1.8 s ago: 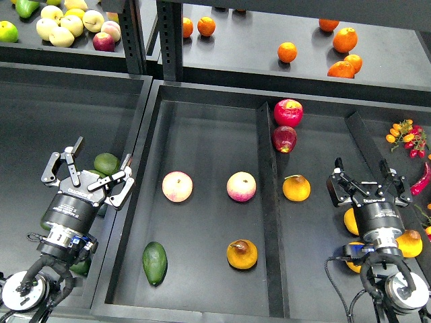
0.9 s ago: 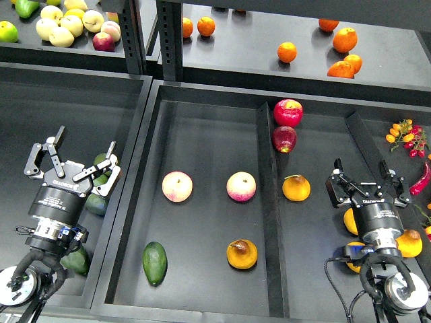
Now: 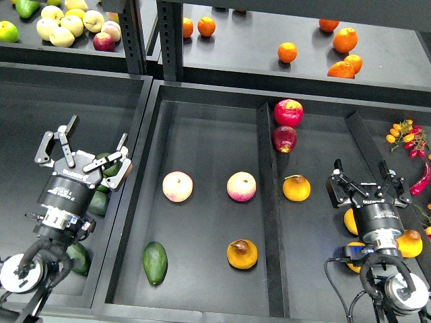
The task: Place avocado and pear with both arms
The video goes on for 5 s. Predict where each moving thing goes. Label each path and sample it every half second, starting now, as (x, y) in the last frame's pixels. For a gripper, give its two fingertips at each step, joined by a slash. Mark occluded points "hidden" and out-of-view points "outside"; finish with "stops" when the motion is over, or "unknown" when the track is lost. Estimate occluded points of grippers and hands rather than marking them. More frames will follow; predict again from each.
robot's left gripper: (116, 96)/(158, 123) (152, 125)/(166, 169) (167, 159)/(154, 197) (172, 232)/(142, 255) (175, 243)/(140, 255) (175, 264)/(139, 270) (172, 261)/(136, 266) (170, 259)/(134, 264) (165, 258)/(130, 263) (160, 264)/(128, 266) (158, 268)/(136, 269)
robot's right gripper: (380, 169)/(340, 167) (381, 171)/(341, 169) (376, 165)/(337, 164) (387, 153)/(347, 151) (383, 154)/(342, 152) (384, 155)/(344, 153) stops

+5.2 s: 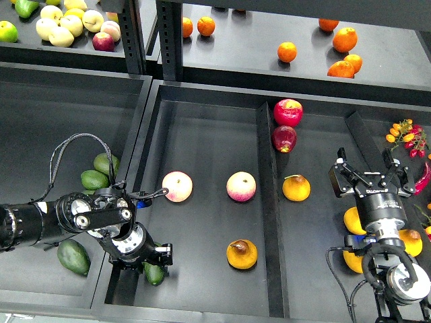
green avocado: (154, 264) (157, 262) (154, 241) (81, 174) (38, 200) (38, 227) (40, 250) (44, 254) (42, 254) (26, 258) (20, 263)
robot's left gripper: (156, 270)/(139, 271) (162, 264)/(150, 265) (159, 206)/(148, 208) (72, 172)/(60, 176) (41, 202)/(28, 207) (36, 236)/(23, 242) (46, 251)/(31, 257) (54, 251)/(26, 262) (59, 248)/(21, 262) (73, 184)/(41, 206) (107, 133)/(99, 170)
robot's right gripper: (384, 157)/(344, 155) (384, 157)/(344, 155) (383, 158)/(343, 156) (382, 158)/(342, 156) (379, 153)/(339, 152) (379, 153)/(339, 151) (378, 153)/(338, 152) (378, 153)/(337, 152) (378, 153)/(337, 152) (367, 154)/(327, 155) (339, 160)/(302, 165)

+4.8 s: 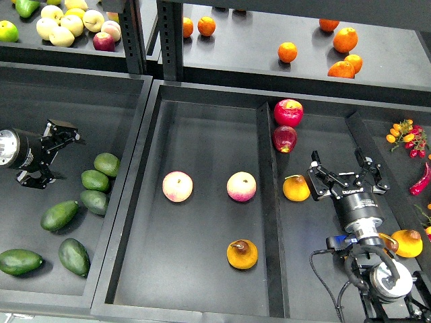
yellow pear with brown top: (242, 254) (242, 254) (242, 254) (242, 254) (242, 254) (242, 254) (242, 254) (242, 254) (240, 257) (244, 251) (256, 225)
robot's left gripper: (81, 148)/(62, 180) (144, 119)/(154, 159) (158, 97)/(187, 133) (149, 103)/(178, 142) (151, 102)/(181, 141) (151, 102)/(181, 142) (152, 102)/(182, 141) (152, 102)/(182, 142) (153, 103)/(183, 143) (153, 103)/(183, 143) (156, 107)/(185, 147)
robot's right gripper: (355, 157)/(316, 159) (315, 160)/(280, 176) (300, 185)/(283, 219) (298, 205)/(293, 244) (282, 227)/(279, 265) (261, 233)/(260, 270) (250, 233)/(248, 268) (249, 239)/(247, 267) (244, 248)/(243, 261) (248, 241)/(248, 248) (261, 207)/(259, 214)

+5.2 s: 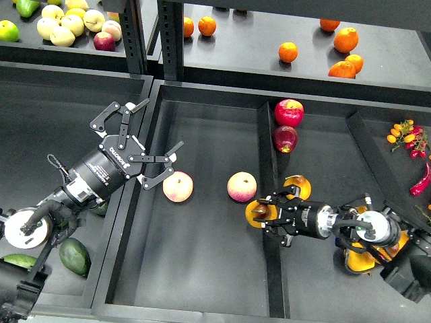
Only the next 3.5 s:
yellow pear with brown top: (261, 213) (305, 225) (323, 259) (329, 271) stops
robot's left gripper: (159, 108)/(187, 148) (162, 111)/(190, 151) (163, 112)/(191, 152) (164, 120)/(191, 160) (162, 136)/(188, 175) (138, 143)/(168, 176) (82, 123)/(120, 149) (70, 140)/(109, 165)
robot's right gripper: (280, 201)/(278, 208) (315, 227)/(313, 235) (332, 258)/(330, 268) (347, 253)/(339, 287) (351, 182)/(330, 211) (291, 139)/(260, 154) (303, 133)/(271, 148) (314, 111)/(279, 128)

